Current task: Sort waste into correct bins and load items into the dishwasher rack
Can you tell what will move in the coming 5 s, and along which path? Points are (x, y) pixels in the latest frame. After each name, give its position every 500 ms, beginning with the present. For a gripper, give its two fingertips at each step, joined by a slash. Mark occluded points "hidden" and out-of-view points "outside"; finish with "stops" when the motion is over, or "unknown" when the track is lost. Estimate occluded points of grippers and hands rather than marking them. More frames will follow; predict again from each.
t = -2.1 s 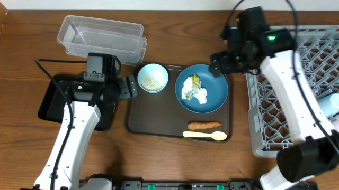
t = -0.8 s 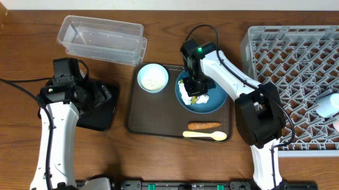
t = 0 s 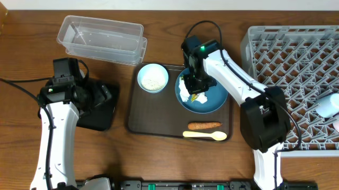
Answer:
clear plastic bin: (102, 40) (102, 40) (102, 40) (102, 40) (102, 40) (110, 40) (114, 40) (118, 40) stops
robot's left gripper: (86, 106)/(107, 93) (86, 106)/(107, 93) (93, 93)/(108, 85) (91, 51)/(102, 46) (115, 38)/(125, 35) (139, 37)/(149, 37) (162, 38)/(172, 37) (114, 17)/(125, 15) (54, 21)/(64, 15) (58, 32)/(67, 26) (65, 36)/(74, 31)
robot's right gripper: (197, 93)/(197, 93) (196, 90)/(197, 89) (196, 91)/(198, 90) (208, 70)/(216, 70) (217, 74)/(226, 74) (219, 76)/(225, 76) (220, 78)/(225, 77) (220, 79)/(225, 78) (221, 80)/(226, 79) stops

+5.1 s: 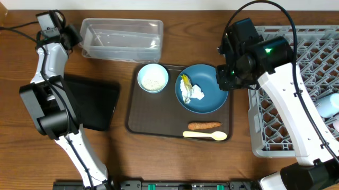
clear plastic bin: (121, 40) (150, 38) (168, 37) (183, 36) (183, 37) (183, 38) (184, 41) stops
robot's left gripper: (68, 39)/(76, 34) (98, 37)/(107, 33) (124, 35)/(132, 32) (127, 39)/(136, 37) (83, 70)/(97, 62) (83, 75)/(97, 67) (83, 76)/(97, 68) stops
robot's right gripper: (222, 82)/(227, 81) (222, 82)/(227, 81) (222, 82)/(227, 82) (218, 62)/(224, 62) (213, 31)/(213, 31) (211, 44)/(211, 44) (213, 50)/(213, 50) (218, 41)/(231, 39) (198, 86)/(208, 84) (197, 98)/(203, 97) (202, 96)/(202, 96)

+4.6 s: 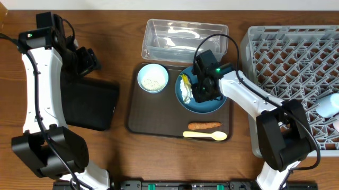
crumpled white napkin: (197, 92) hidden hidden (197, 92) hidden hidden (213, 33) (216, 33) (214, 31) stops
robot's right gripper: (198, 98)/(201, 97) (203, 98)/(203, 98) (202, 63)/(204, 62) (195, 93)/(203, 91) (198, 97)/(198, 97) (204, 46)/(204, 46) (219, 41)/(220, 41) (210, 41)/(226, 41) (208, 37)/(226, 37) (197, 41)/(215, 37) (199, 37)/(219, 35)

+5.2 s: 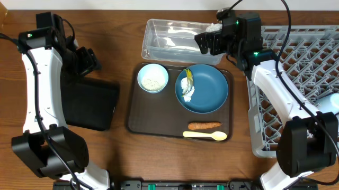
crumpled white napkin: (214, 30) (214, 31) (218, 41) (220, 43) (220, 43) hidden hidden (225, 40) (221, 39) (223, 41) hidden
robot's right gripper: (197, 38)/(217, 36) (197, 40)/(217, 38) (200, 50)/(219, 49) (203, 53)/(221, 52) (203, 53)/(222, 52) (206, 56)/(225, 56) (212, 54)/(232, 53) (214, 53)/(234, 52) (202, 49)/(224, 46) (205, 53)/(228, 51) (205, 55)/(228, 53)

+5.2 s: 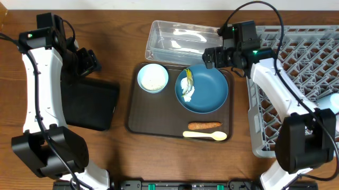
clear plastic bin: (188, 44) (195, 46) (199, 46) stops
crumpled white napkin: hidden hidden hidden (223, 52) (213, 53) (197, 55) (189, 59) (185, 62) stops
robot's left gripper: (82, 79)/(100, 69) (82, 79)/(100, 69) (82, 79)/(100, 69) (82, 79)/(100, 69) (109, 69)/(127, 65) (139, 67)/(154, 68) (154, 66)/(169, 69) (161, 61)/(176, 64) (169, 62)/(182, 65) (176, 64)/(180, 65) (177, 65)/(178, 65)
robot's right gripper: (205, 58)/(227, 56) (213, 63)/(237, 61) (220, 62)/(245, 60) (212, 63)/(234, 59) (193, 68)/(208, 59) (192, 69)/(197, 59) (187, 73)/(188, 62) (182, 77)/(183, 65) stops

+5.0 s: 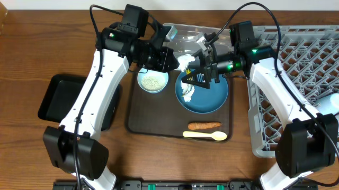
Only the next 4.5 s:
crumpled white napkin: (185, 62) (175, 59) (170, 56) (171, 56) (177, 60) (180, 61) (179, 60) (179, 60) hidden hidden
robot's left gripper: (177, 65)/(178, 65) (165, 62)/(166, 62) (162, 61)/(163, 61) (162, 61)/(163, 61) (168, 63)/(169, 63) (174, 65)/(175, 66) (174, 65)/(175, 66) (163, 65)/(173, 67) (141, 63)/(152, 63) (141, 63)/(152, 63)
robot's right gripper: (181, 77)/(183, 66) (182, 75)/(186, 65) (184, 74)/(188, 64) (184, 73)/(190, 64) (184, 64)/(193, 59) (180, 65)/(186, 63) (178, 62)/(178, 62) (181, 59)/(181, 59) (203, 34)/(222, 32) (199, 40)/(217, 35)

